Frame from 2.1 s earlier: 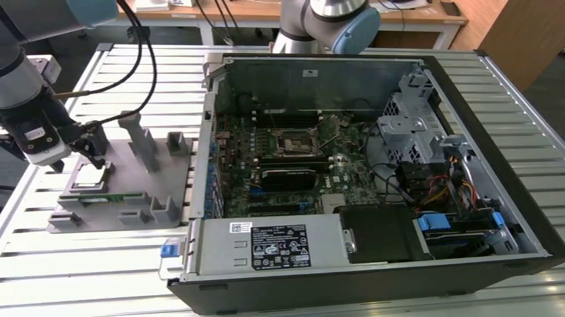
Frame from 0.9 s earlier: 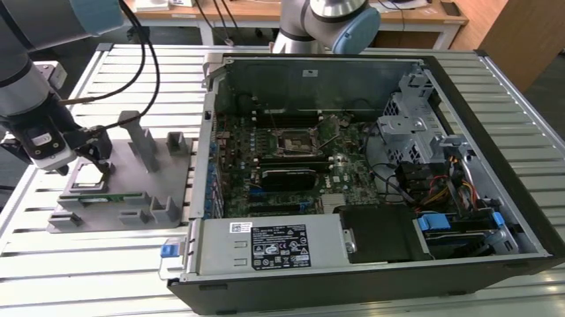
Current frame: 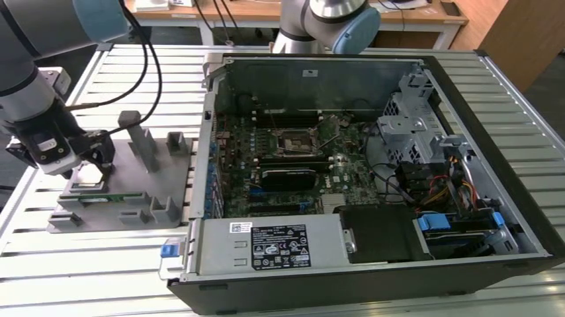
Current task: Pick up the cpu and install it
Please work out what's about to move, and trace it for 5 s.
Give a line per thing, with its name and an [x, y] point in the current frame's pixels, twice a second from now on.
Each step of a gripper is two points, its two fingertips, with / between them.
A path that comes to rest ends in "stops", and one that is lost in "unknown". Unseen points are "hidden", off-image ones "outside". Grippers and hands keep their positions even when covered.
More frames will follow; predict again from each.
silver square CPU: [90, 175] [90, 175] [90, 175] [90, 175] [90, 175] [88, 173] [87, 171] [85, 168] [83, 166] [81, 164] [78, 161]
gripper: [108, 175]/[73, 177] [109, 176]/[74, 178] [110, 176]/[76, 178] [108, 176]/[79, 178] [106, 176]/[82, 178] [105, 175]/[80, 176] [104, 173]/[79, 174] [102, 171]/[77, 172] [101, 169]/[75, 170] [100, 167]/[74, 168] [97, 164]/[71, 165]

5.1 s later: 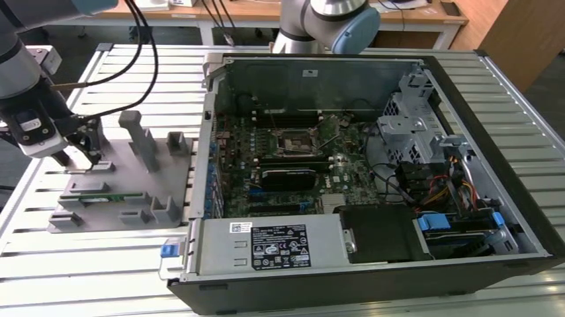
silver square CPU: [78, 160] [77, 159] [75, 157] [73, 154] [71, 152] [69, 150] [68, 148] [67, 146] [66, 145] stops
gripper: [97, 163]/[71, 165] [96, 162]/[69, 163] [94, 159]/[67, 161] [92, 156]/[65, 158] [90, 153]/[63, 155] [89, 151]/[61, 153] [88, 150]/[60, 151] [87, 149]/[59, 150] stops

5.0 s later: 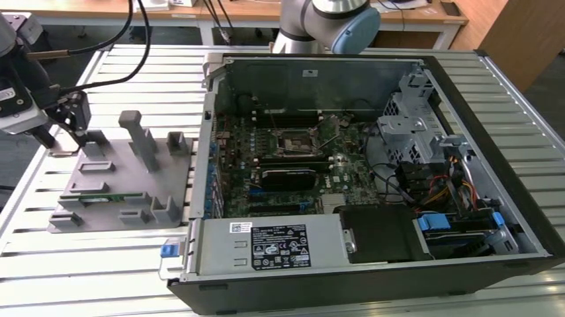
silver square CPU: [64, 143] [63, 141] [62, 140] [61, 139] [60, 138] [60, 137] [59, 136] [58, 136] [57, 134] [56, 132] [53, 128]
gripper: [85, 146]/[56, 147] [84, 144]/[55, 146] [83, 143]/[54, 144] [82, 142]/[53, 143] [82, 141]/[52, 142] [81, 140]/[52, 141] [81, 139]/[51, 141] [80, 139]/[51, 140] [79, 137]/[50, 138] [78, 135]/[48, 136] [76, 131]/[46, 132]

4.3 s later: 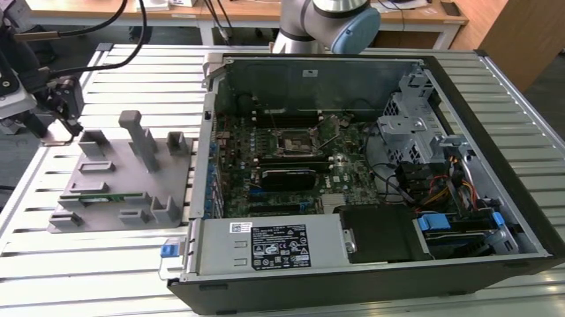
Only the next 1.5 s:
silver square CPU: [56, 133] [54, 130] [52, 127] [49, 123]
gripper: [79, 136]/[49, 137] [77, 133]/[47, 134] [75, 129]/[44, 131] [72, 126]/[41, 127]

